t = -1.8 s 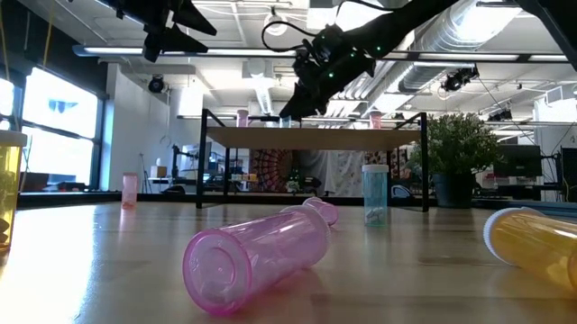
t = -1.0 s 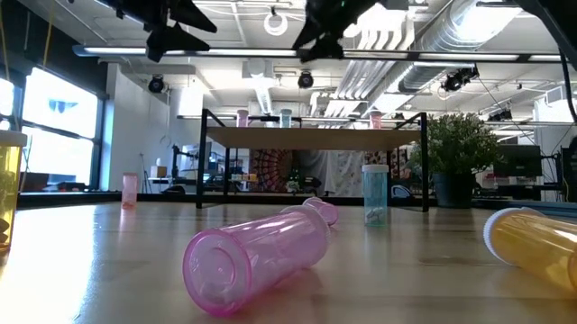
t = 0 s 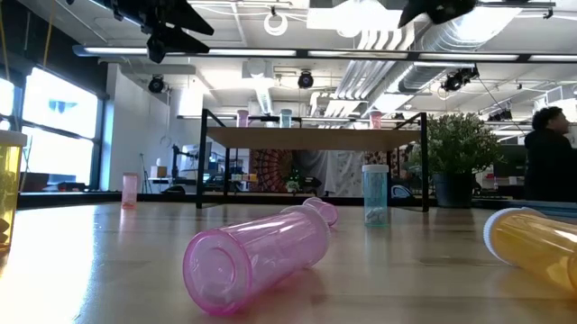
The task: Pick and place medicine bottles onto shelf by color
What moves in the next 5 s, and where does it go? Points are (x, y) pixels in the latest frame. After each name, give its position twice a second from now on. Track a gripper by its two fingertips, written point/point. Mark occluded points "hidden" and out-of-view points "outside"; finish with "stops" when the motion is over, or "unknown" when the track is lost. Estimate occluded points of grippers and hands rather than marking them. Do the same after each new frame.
orange pill bottle: (536, 245) (536, 245) (536, 245) (537, 246) (495, 222) (389, 161) (326, 72) (341, 22) (381, 23) (375, 51) (348, 85)
robot's left gripper: (210, 50)/(213, 35) (205, 59)/(209, 44) (200, 65)/(204, 51) (201, 65)/(204, 50) (201, 65)/(204, 50) (201, 63)/(204, 49) (202, 62)/(204, 49) (203, 61)/(204, 49) (211, 47)/(213, 34) stops
robot's right gripper: outside/(400, 24) outside (477, 95)/outside (492, 223)/outside (540, 255)/outside (356, 157)/(380, 167) (285, 65)/(297, 69) (325, 20)/(333, 22) (396, 12)/(403, 15) (367, 51)/(373, 56) (335, 86)/(341, 88)

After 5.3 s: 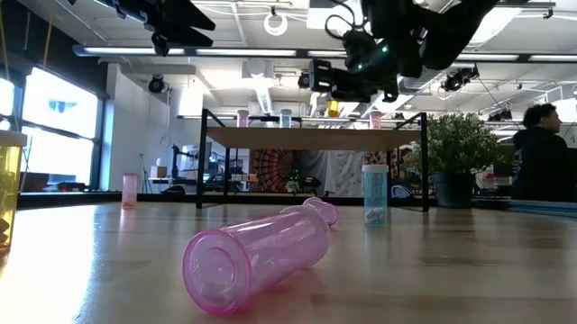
orange pill bottle: (333, 106) (333, 111) (334, 116) stops
robot's left gripper: (213, 44)/(215, 30) (213, 44)/(215, 30) (213, 44)/(215, 30) (213, 44)/(215, 30) (213, 44)/(215, 30) (213, 44)/(215, 30) (213, 44)/(216, 30) (222, 54)/(227, 42) stops
robot's right gripper: (327, 98)/(334, 99) (327, 111)/(334, 112) (327, 119)/(333, 121) (328, 121)/(336, 122) (326, 119)/(340, 121) (330, 96)/(345, 101) (338, 47)/(348, 58) (353, 57)/(358, 66) (340, 100)/(340, 109) (336, 117)/(338, 123) (334, 116)/(336, 122)

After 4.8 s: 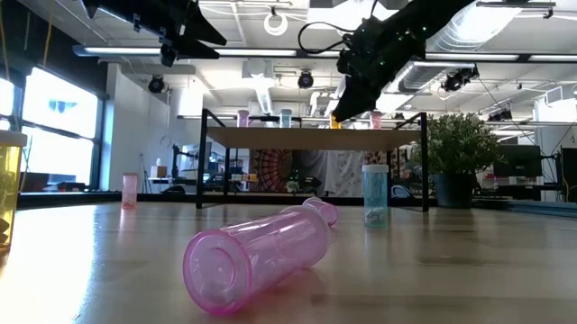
robot's left gripper: (220, 57)/(226, 45) (220, 57)/(226, 45) (220, 56)/(226, 44) (207, 58)/(208, 40) (183, 71)/(181, 51) (89, 97)/(89, 73) (0, 83)/(1, 50) outside outside outside outside
robot's right gripper: (333, 115)/(336, 121) (332, 115)/(336, 122) (335, 103)/(340, 112) (324, 42)/(334, 65) outside/(341, 5) outside/(396, 23) outside/(403, 14) (391, 2)/(406, 30) (390, 13)/(404, 39) stops

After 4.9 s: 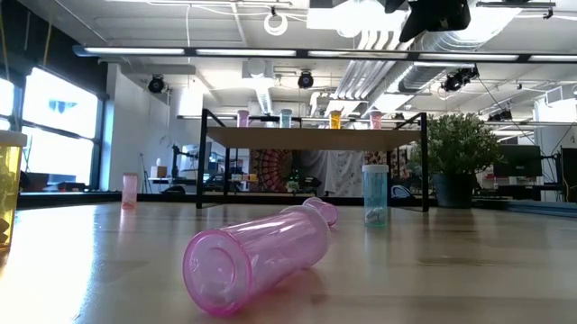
robot's right gripper: (391, 14)/(403, 40) outside/(375, 10) outside outside outside outside outside outside outside outside outside

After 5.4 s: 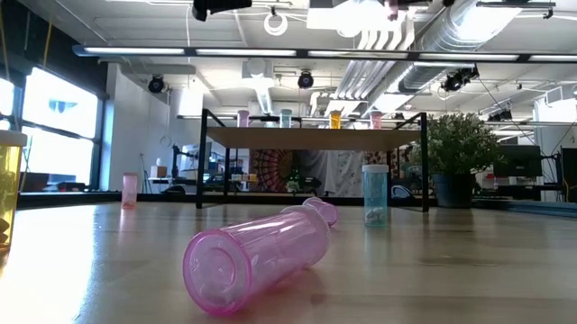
pink pill bottle: (392, 9) (381, 60) (385, 91) (380, 110) (382, 112) (381, 117) stops
robot's left gripper: (253, 3)/outside (250, 11)/outside (250, 15)/(258, 3) (249, 17)/(257, 5) (241, 24)/(252, 17) (241, 24)/(252, 17) (241, 24)/(252, 17) (240, 24)/(251, 17) (240, 24)/(251, 17) (240, 24)/(251, 17) (240, 30)/(248, 21)
robot's right gripper: (382, 0)/(387, 4) (373, 50)/(379, 55) (377, 83)/(384, 86) (371, 96)/(378, 98) (374, 103)/(382, 104) (372, 110)/(379, 111) (372, 114)/(379, 116) (370, 114)/(382, 116) (372, 108)/(384, 111) (371, 104)/(383, 108) (369, 75)/(380, 81)

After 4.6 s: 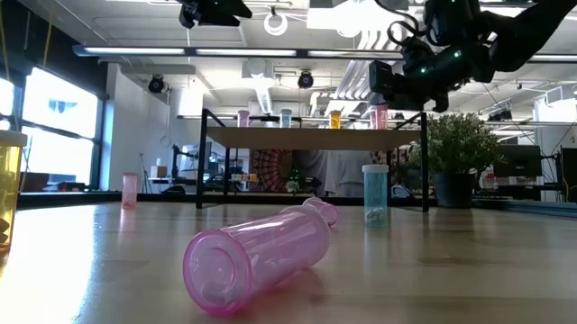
amber pill bottle: (10, 191) (10, 191) (10, 191) (10, 191) (10, 191) (10, 191) (10, 191) (12, 187) (16, 178) (163, 106) (285, 71)
robot's left gripper: (240, 24)/(251, 17) (236, 33)/(242, 22) (198, 48)/(204, 31) (166, 52)/(175, 28) (110, 50)/(92, 12) (56, 100)/(6, 58) (39, 152)/outside (33, 173)/outside (22, 168)/outside (166, 94)/(161, 75) (305, 57)/(310, 46)
robot's right gripper: (371, 103)/(383, 107) (365, 64)/(376, 70) (357, 17)/(368, 27) outside outside stops

